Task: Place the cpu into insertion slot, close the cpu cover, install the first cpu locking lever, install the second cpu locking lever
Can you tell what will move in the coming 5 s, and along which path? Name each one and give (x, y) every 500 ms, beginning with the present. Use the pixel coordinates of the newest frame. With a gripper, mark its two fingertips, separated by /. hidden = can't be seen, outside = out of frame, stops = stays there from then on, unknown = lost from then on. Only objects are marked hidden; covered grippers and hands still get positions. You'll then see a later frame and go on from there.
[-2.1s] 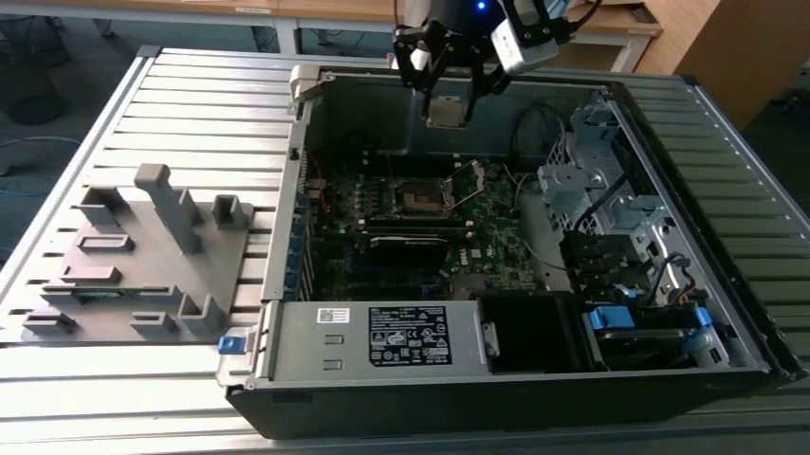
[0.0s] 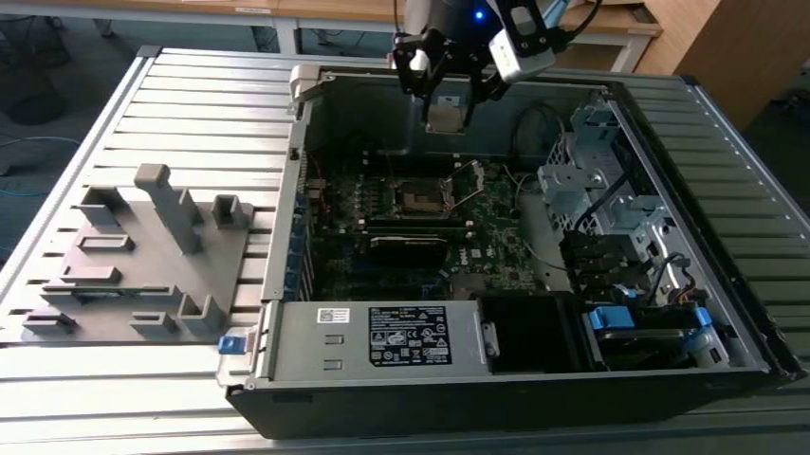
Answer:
square silver CPU: (446, 119) (445, 120) (444, 121) (444, 122) (444, 123) (443, 124) (443, 125) (443, 127) (442, 129) stops

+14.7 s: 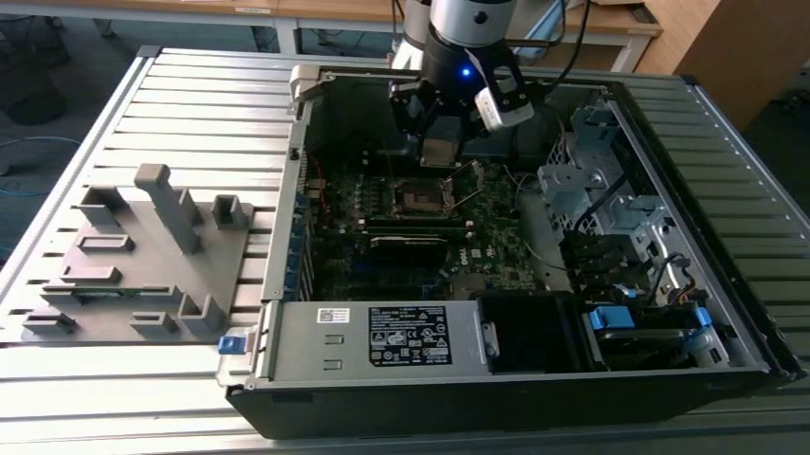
square silver CPU: (438, 153) (438, 153) (438, 154) (438, 155) (436, 157) (433, 161) (430, 163) stops
gripper: (454, 155)/(421, 154) (454, 156)/(421, 155) (454, 156)/(421, 155) (454, 156)/(421, 155) (453, 159)/(420, 158) (450, 162)/(418, 161) (447, 165)/(415, 164) stops

